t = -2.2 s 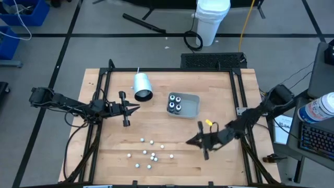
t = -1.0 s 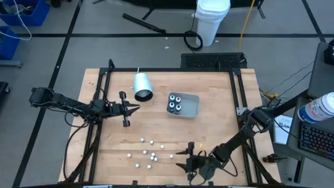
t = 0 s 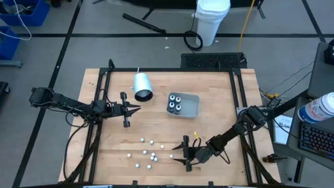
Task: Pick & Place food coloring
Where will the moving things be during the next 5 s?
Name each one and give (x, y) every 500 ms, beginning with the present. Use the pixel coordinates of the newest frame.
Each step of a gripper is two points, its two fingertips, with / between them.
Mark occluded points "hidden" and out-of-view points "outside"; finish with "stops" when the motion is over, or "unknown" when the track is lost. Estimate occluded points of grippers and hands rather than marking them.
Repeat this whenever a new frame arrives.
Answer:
small white cap: (171, 156) (171, 156) (171, 157) (171, 157) (171, 158) (171, 156) (178, 136) (187, 114) (187, 107) (183, 106) (180, 105)
robot's right gripper: (173, 160)/(173, 151) (171, 163)/(170, 154) (168, 161)/(168, 152) (169, 162)/(169, 156) (169, 161)/(169, 158) (168, 159)/(168, 157) (174, 140)/(174, 138) (185, 111)/(185, 109) (185, 107)/(186, 106) stops

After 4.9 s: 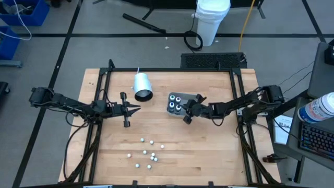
small white cap: (181, 105) (180, 105) (180, 105) hidden hidden (188, 109) stops
robot's right gripper: (182, 106)/(183, 105) (184, 107)/(185, 105) (184, 107)/(185, 105) (183, 108)/(186, 104) (183, 105)/(185, 102) (187, 129)/(187, 129) (199, 125)/(199, 125) (202, 120)/(202, 120) (209, 113)/(209, 113) stops

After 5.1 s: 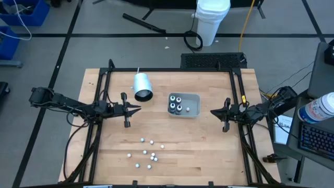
robot's left gripper: (142, 107)/(142, 108) (140, 105)/(141, 106) (142, 120)/(141, 122) (140, 124)/(140, 125) (139, 142)/(139, 143) (145, 138)/(144, 140) (145, 137)/(141, 144) stops

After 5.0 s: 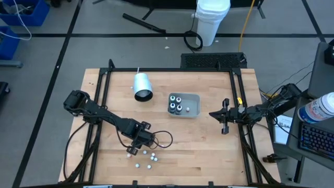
robot's left gripper: (144, 139)/(142, 143) (145, 139)/(142, 143) (145, 138)/(142, 143) (145, 137)/(142, 142) (143, 137)/(141, 142) (144, 137)/(142, 142) (143, 137)/(140, 142) (142, 138)/(141, 141) (143, 139)/(142, 141) (148, 132)/(147, 134) (158, 120)/(157, 123)

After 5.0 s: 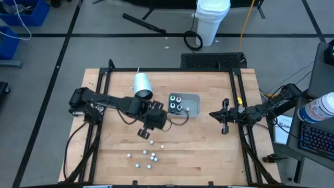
robot's left gripper: (158, 120)/(157, 123) (168, 103)/(167, 105) (181, 96)/(180, 99) (188, 90)/(187, 93) (191, 98)/(189, 100) (192, 102)/(190, 104) (193, 106)/(191, 107) (193, 108)/(192, 111) (190, 103)/(189, 105) (183, 97)/(182, 100) (182, 99)/(181, 102)
robot's right gripper: (209, 115)/(209, 115) (209, 115)/(209, 115) (209, 114)/(209, 114) (209, 114)/(209, 114) (209, 114)/(209, 114) (209, 114)/(209, 114) (209, 114)/(209, 114) (208, 115)/(208, 115) (210, 108)/(210, 108) (210, 99)/(210, 99) (203, 98)/(203, 98)

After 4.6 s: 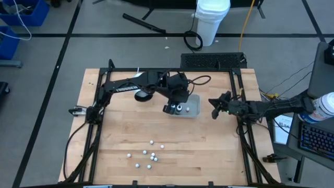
small white cap: (188, 109) (188, 109) (183, 109) (180, 110) hidden hidden hidden hidden hidden hidden hidden
gray tray with food coloring bottles: (184, 105) (184, 105) (179, 105) (175, 105) (175, 107) stops
robot's left gripper: (183, 98)/(182, 101) (182, 100)/(181, 103) (180, 101)/(179, 104) (177, 103)/(176, 106) (183, 103)/(181, 105) (184, 105)/(183, 108) (187, 97)/(186, 100) (184, 103)/(184, 106) (181, 99)/(181, 102) (181, 104)/(180, 106) (180, 106)/(180, 108)
robot's right gripper: (209, 99)/(209, 99) (202, 98)/(202, 98) (195, 98)/(195, 98) (191, 101)/(191, 101) (189, 106)/(189, 106) (188, 110)/(188, 110) stops

